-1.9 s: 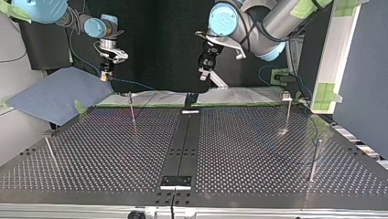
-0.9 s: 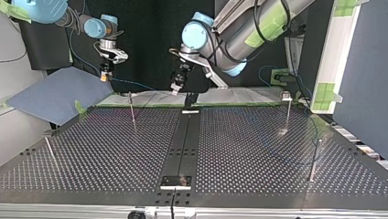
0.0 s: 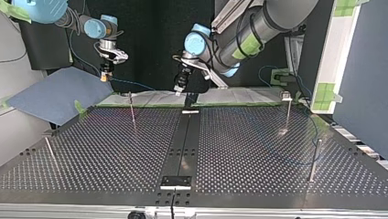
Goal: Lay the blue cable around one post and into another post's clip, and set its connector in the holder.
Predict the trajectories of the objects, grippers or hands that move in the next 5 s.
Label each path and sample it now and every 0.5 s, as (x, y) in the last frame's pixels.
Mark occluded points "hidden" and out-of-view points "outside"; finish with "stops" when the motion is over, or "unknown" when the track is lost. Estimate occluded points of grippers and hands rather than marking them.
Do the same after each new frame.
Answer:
robot's left gripper: (177, 92) (174, 90) (179, 83) (182, 77) (180, 81) (178, 88) (180, 93) (181, 96) (180, 97) (181, 99) (183, 101)

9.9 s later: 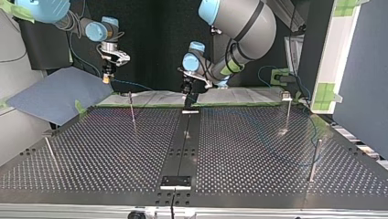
blue cable: (246, 114) (245, 113) (245, 113) (243, 113) (240, 113) (237, 113) (236, 113) stops
robot's left gripper: (184, 98) (184, 97) (183, 96) (179, 95) (174, 91) (168, 88) (163, 87) (161, 90) stops
robot's right gripper: (108, 79) (108, 79) (108, 79) (106, 79) (101, 79) (97, 82) (96, 85) (92, 86) (88, 86) (87, 88) (86, 89)

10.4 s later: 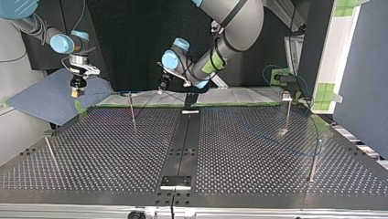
robot's left gripper: (160, 93) (161, 93) (161, 94) (161, 92) (160, 94) (160, 97) (159, 100) (160, 103) (160, 102) (157, 100) (150, 93)
robot's right gripper: (78, 93) (78, 93) (79, 93) (80, 94) (79, 94) (79, 95) (78, 97) (77, 98) (78, 97) (80, 98) (84, 98)

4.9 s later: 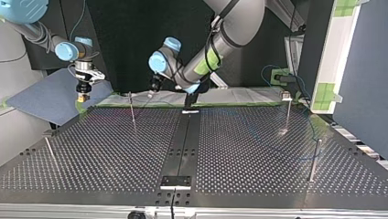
robot's left gripper: (152, 94) (149, 80) (148, 79) (150, 79) (150, 80) (150, 80) (151, 80) (153, 80) (158, 88) (164, 91) (167, 86)

